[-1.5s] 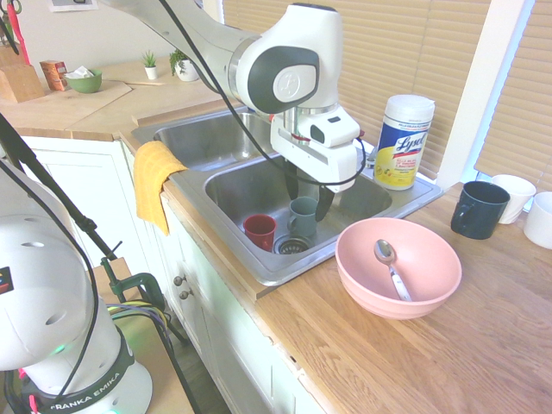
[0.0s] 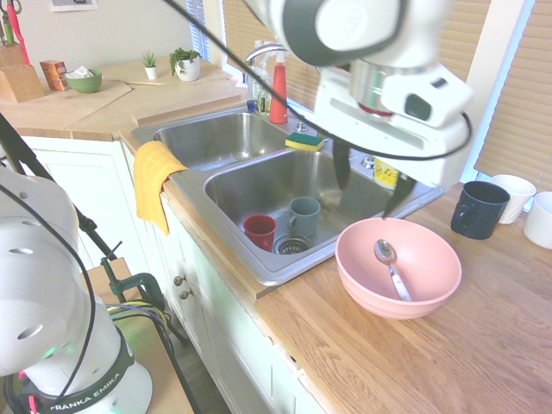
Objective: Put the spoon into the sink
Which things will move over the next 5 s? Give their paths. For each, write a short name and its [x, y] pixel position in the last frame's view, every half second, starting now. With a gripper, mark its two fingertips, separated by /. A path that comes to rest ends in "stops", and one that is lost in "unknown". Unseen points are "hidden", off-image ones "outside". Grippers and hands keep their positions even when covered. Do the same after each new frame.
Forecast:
metal spoon with white handle: [392, 269] [392, 269] [392, 269] [400, 276] [401, 278] [400, 277] [403, 265] [407, 251] [368, 197] [322, 174] [307, 201]
gripper: [384, 210]/[345, 185] [427, 254]/[378, 235] [440, 287]/[388, 271] [433, 300]/[383, 285] [432, 300]/[383, 285] [422, 297]/[390, 287] [409, 290]/[399, 287] [409, 260]/[408, 260] [377, 209]/[376, 209] [325, 180]/[324, 180] [314, 211]/[313, 211]

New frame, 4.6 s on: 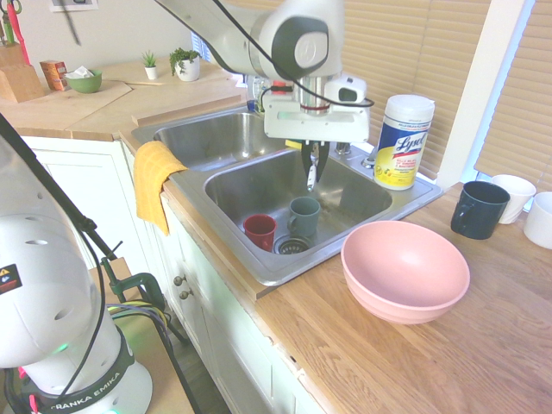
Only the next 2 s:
metal spoon with white handle: [312, 171] [306, 208] [313, 229] hidden hidden
gripper: [322, 179]/[321, 179] [313, 215]/[312, 215] [318, 234]/[317, 234] [322, 240]/[321, 240] [324, 241]/[323, 241]

